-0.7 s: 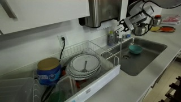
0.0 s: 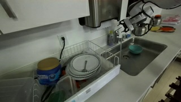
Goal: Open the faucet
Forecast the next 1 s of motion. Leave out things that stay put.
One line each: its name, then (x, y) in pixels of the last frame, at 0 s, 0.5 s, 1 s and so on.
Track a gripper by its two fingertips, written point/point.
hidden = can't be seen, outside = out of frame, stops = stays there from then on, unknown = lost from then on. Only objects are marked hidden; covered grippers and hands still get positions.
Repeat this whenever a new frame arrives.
gripper: (122, 32)/(118, 26) (122, 32)/(119, 26) (129, 29)/(124, 24)

